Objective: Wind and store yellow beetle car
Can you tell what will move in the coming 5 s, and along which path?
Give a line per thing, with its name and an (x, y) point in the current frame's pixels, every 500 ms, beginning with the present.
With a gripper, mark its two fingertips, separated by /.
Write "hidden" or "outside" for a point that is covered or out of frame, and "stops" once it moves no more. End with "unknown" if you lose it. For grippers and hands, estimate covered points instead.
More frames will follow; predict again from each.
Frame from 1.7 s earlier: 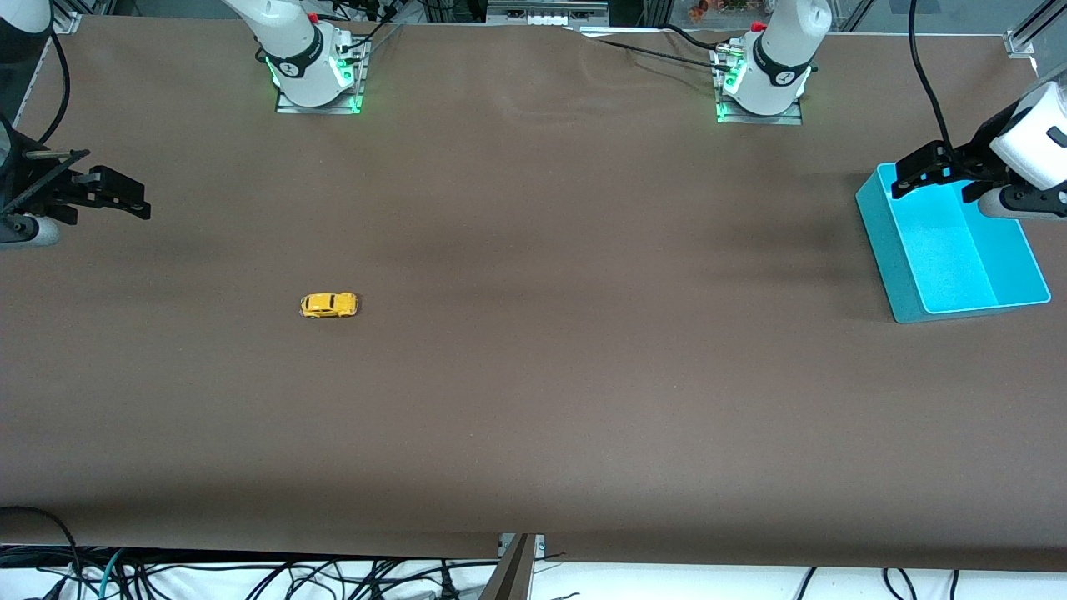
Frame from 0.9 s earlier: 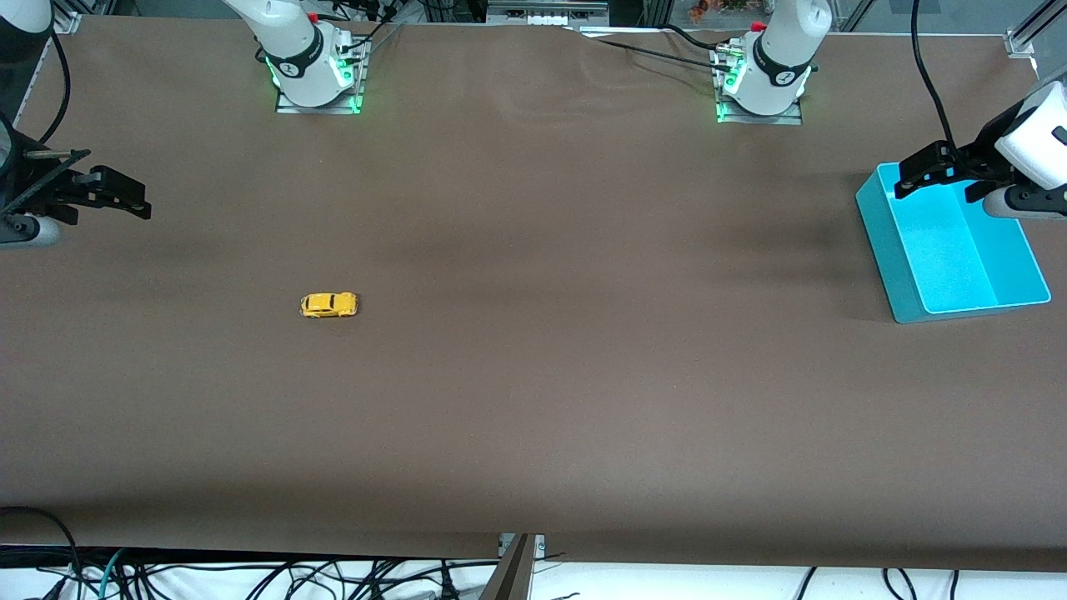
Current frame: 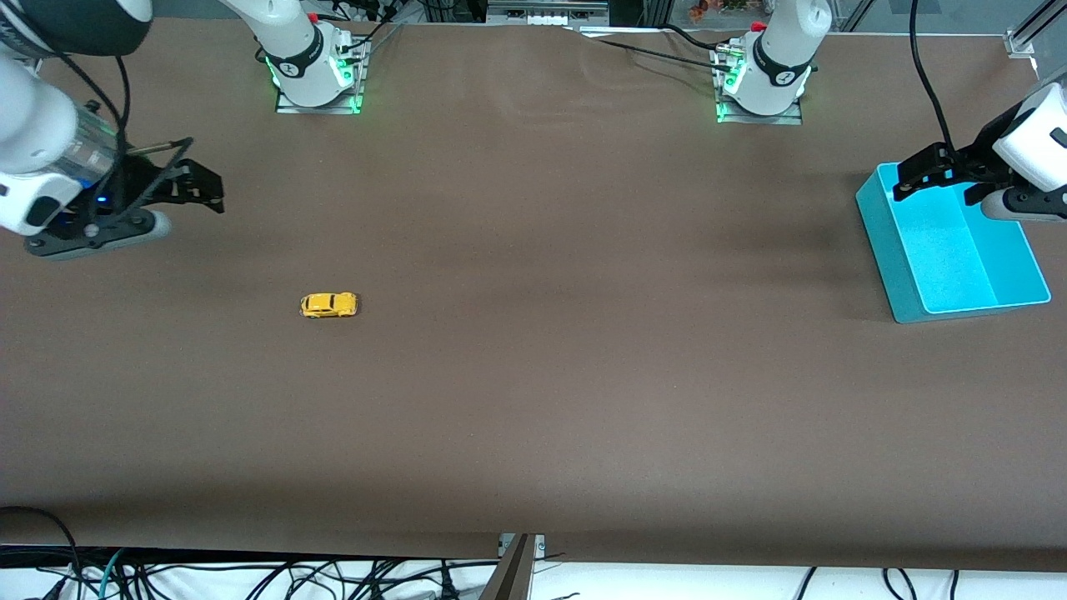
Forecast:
robot's right gripper: (155, 221)/(220, 206) (185, 215)/(246, 197) (203, 229)/(251, 192) (234, 261)/(259, 212) (272, 281)/(281, 233) (292, 287)/(297, 242) (310, 315)/(315, 272) (330, 328)/(333, 288) (328, 329)/(328, 290) (315, 328)/(316, 290) (317, 314)/(317, 296)

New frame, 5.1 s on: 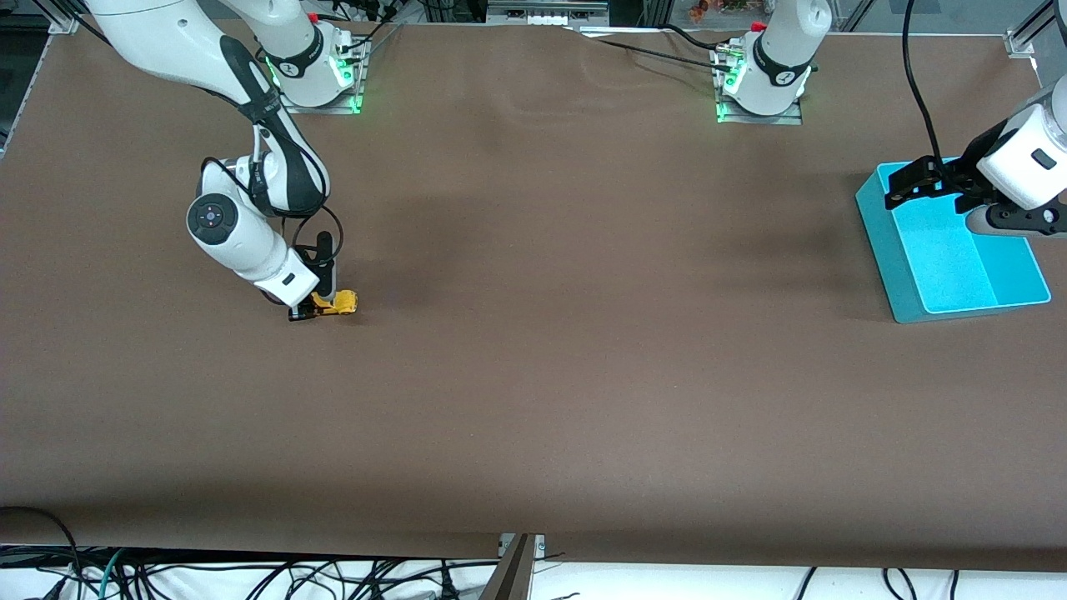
yellow beetle toy car: (330, 302) (324, 298) (260, 297) (226, 296) (246, 297) (400, 302) (644, 307) (834, 308) (855, 312) stops
robot's left gripper: (890, 202)/(954, 205) (891, 201)/(955, 205) (895, 202)/(960, 206) (898, 203)/(962, 206) (896, 203)/(961, 206) (897, 203)/(962, 206) (897, 202)/(962, 206) (889, 206)/(953, 209) (873, 218)/(935, 222) (873, 270)/(928, 280) (858, 301)/(901, 321)
robot's right gripper: (317, 311)/(317, 293) (311, 307)/(312, 288) (251, 306)/(254, 288) (200, 303)/(205, 285) (192, 322)/(201, 286) (172, 337)/(181, 293) (150, 340)/(169, 294) (121, 337)/(155, 292) (128, 324)/(175, 288) (135, 288)/(190, 268) (108, 276)/(171, 255)

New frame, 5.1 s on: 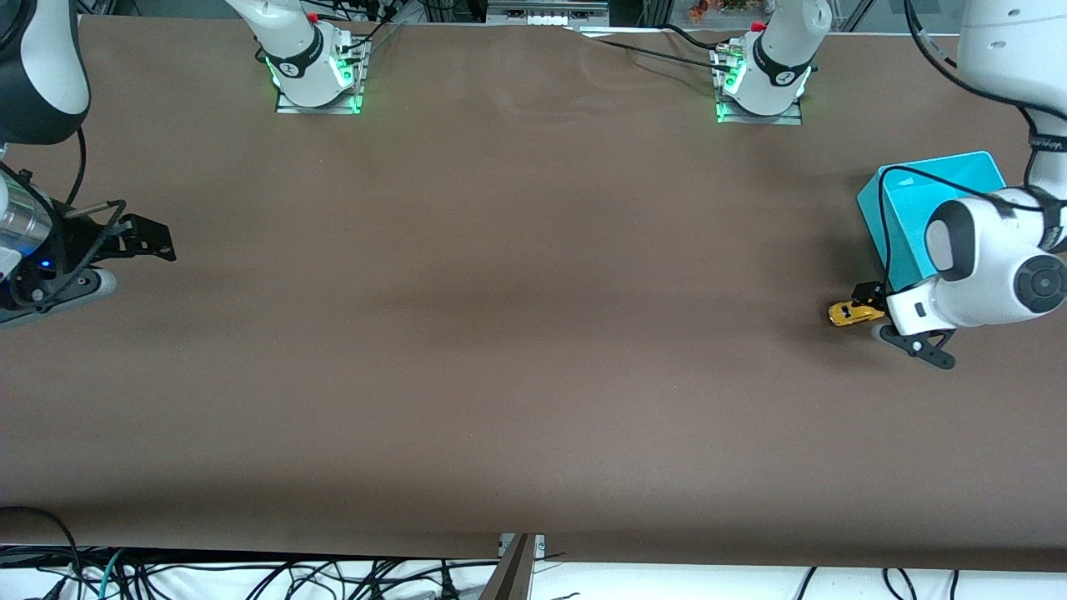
yellow beetle toy car: (855, 312) (855, 312) (854, 313) (858, 312) (891, 290) (943, 252) (946, 217) (922, 206) (911, 210) stops
robot's left gripper: (856, 302)/(897, 324) (848, 288)/(875, 322) (848, 292)/(867, 318) (862, 301)/(873, 316) (894, 283)/(907, 299) (950, 238)/(962, 256) (974, 192)/(983, 209) (921, 200)/(927, 215) (902, 199)/(913, 231) (941, 185)/(961, 226) (918, 180)/(959, 217)
robot's right gripper: (104, 275)/(167, 255) (35, 256)/(109, 242) (45, 226)/(118, 222) (61, 219)/(133, 216) (70, 221)/(138, 219) stops

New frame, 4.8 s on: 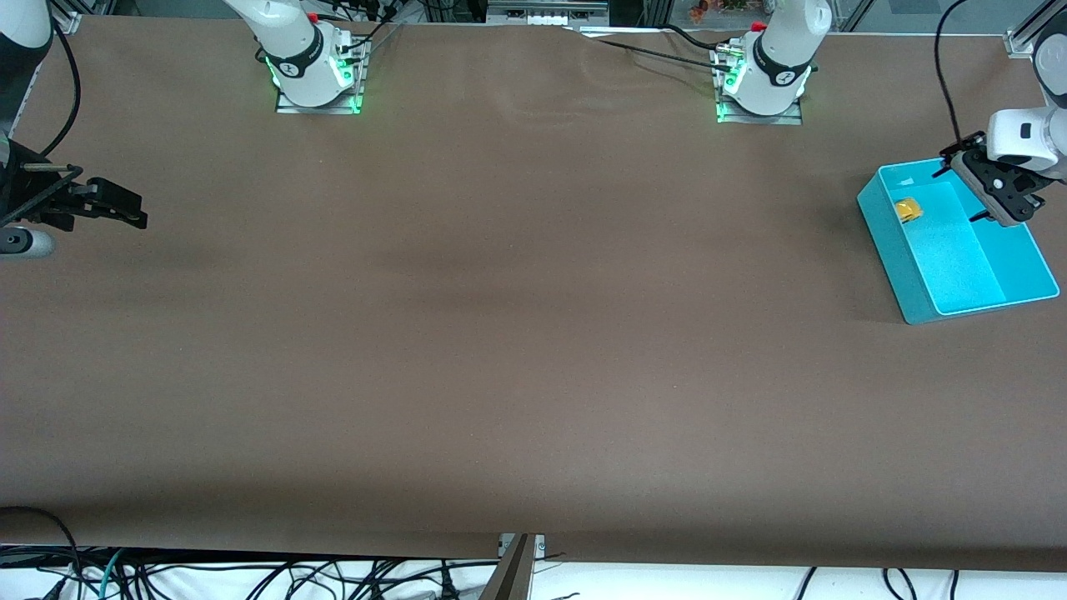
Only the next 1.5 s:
robot's left gripper: (940, 176)/(974, 216) (897, 182)/(950, 209) (860, 162)/(928, 170) (894, 181)/(960, 181)

